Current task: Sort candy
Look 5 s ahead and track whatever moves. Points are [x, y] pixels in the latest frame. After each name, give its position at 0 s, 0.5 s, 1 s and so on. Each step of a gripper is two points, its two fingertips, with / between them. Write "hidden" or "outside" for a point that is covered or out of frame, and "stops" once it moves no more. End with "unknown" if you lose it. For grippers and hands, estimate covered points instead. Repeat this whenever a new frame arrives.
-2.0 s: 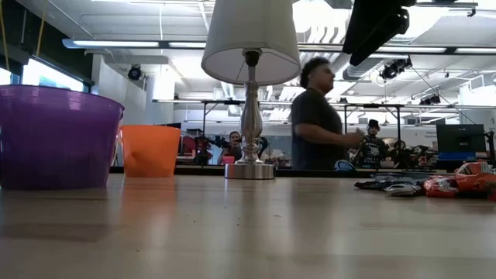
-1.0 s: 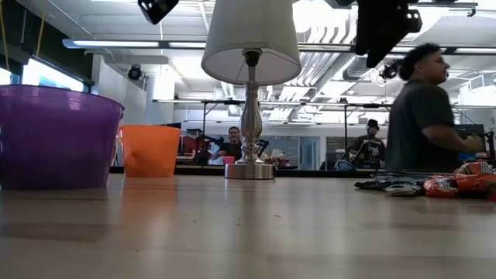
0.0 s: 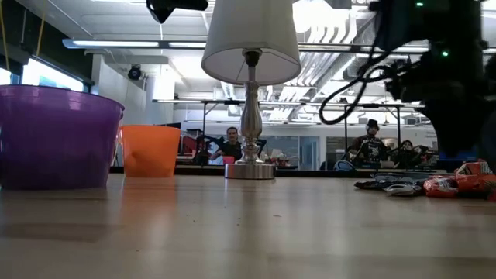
orange candy packet: [476, 174] [478, 175] [479, 176] [479, 176] [479, 177] [479, 177] [428, 113] [364, 34] [333, 22] [302, 10] [290, 2]
orange and silver wrapped candy: [440, 187] [432, 187] stops
robot's left gripper: [207, 6]/outside [198, 20]/[196, 13] [202, 16]/[201, 8] [202, 16]/[201, 8] [202, 16]/[201, 9] [201, 15]/[199, 7] [201, 15]/[199, 7] outside outside outside outside
robot's right gripper: [454, 158]/[469, 153] [485, 165]/outside outside/[494, 164] outside/[492, 183] outside outside [472, 131]/[472, 131] [356, 34]/[356, 35] outside outside outside

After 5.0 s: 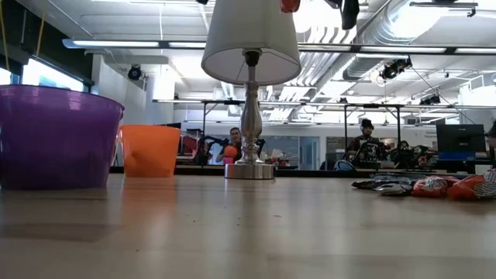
orange candy packet: [290, 2] [289, 0] [288, 0] [287, 0] hidden hidden [243, 11] hidden hidden hidden hidden
robot's left gripper: outside [275, 1]/outside outside outside outside outside [242, 16]/[242, 16] outside outside stops
robot's right gripper: outside outside outside outside outside outside outside [356, 32]/[357, 56] [350, 47]/[352, 66] [356, 60]/[358, 76] [362, 61]/[364, 79]

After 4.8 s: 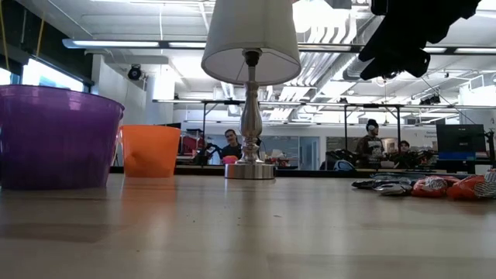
robot's left gripper: outside outside [124, 3]/outside [170, 3]/outside [178, 11]/[174, 2] [180, 14]/[177, 5] [180, 14]/[177, 5] [156, 39]/[150, 35] [145, 45]/[135, 41] stops
robot's right gripper: [360, 62]/[362, 78] [367, 57]/[369, 77] [431, 101]/[438, 117] [466, 130]/[476, 145] [471, 143]/[480, 156] [449, 139]/[447, 150] [440, 152]/[457, 157] [460, 172]/[484, 177] [470, 202]/[494, 206] [466, 210]/[490, 212] [474, 211]/[477, 211]

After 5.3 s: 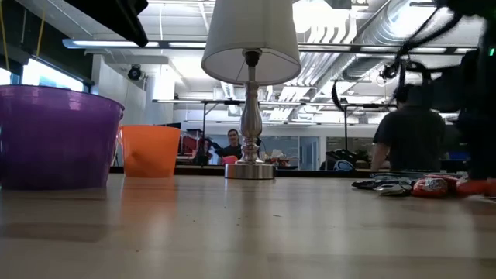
orange candy packet with white label: [478, 187] [416, 102] [319, 33] hidden [278, 0] [282, 0] [277, 0] [272, 0] [273, 3] [247, 7] [174, 6]
robot's left gripper: [146, 44]/[138, 39] [152, 37]/[148, 29] outside outside outside outside outside outside outside outside outside
robot's right gripper: [484, 193]/[484, 193] [419, 109]/[420, 109] [289, 15]/[289, 15] outside outside outside outside outside [272, 5]/[273, 6] [287, 27]/[293, 33] [298, 39]/[303, 48]

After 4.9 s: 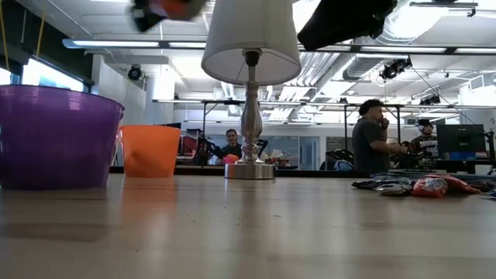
robot's left gripper: [189, 3]/[189, 3] outside outside outside outside outside [201, 6]/[205, 1] [224, 7]/[229, 1] [224, 10]/[229, 5] [223, 13]/[228, 9] [227, 20]/[232, 17]
robot's right gripper: [300, 42]/[306, 49] [299, 55]/[303, 62] [306, 69]/[309, 74] [306, 69]/[310, 75] [306, 69]/[310, 75] [306, 69]/[310, 75] [306, 69]/[310, 75] [306, 69]/[310, 75] [296, 58]/[301, 66] [295, 54]/[300, 65] [298, 60]/[303, 75]

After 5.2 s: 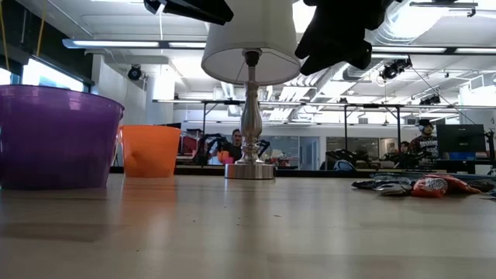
flat orange candy packet: [453, 183] [453, 183] [453, 183] [454, 183] [458, 185] [461, 186] [402, 125] [338, 64] [283, 15] [268, 11] [262, 5]
robot's left gripper: [227, 21]/[232, 18] [231, 29]/[236, 26] [234, 37]/[240, 34] [233, 42]/[239, 39] [234, 44]/[239, 42] [233, 45]/[239, 42] [235, 44]/[240, 41] [238, 41]/[243, 37] [248, 27]/[252, 24] [253, 16]/[257, 13] [252, 10]/[257, 7]
robot's right gripper: [298, 61]/[303, 75] [300, 58]/[305, 75] [446, 127]/[444, 127] [469, 171]/[450, 166] [456, 200]/[438, 192] [457, 197]/[455, 196] [426, 138]/[426, 138] [284, 31]/[284, 32] [279, 12]/[279, 13] [261, 8]/[261, 8] outside

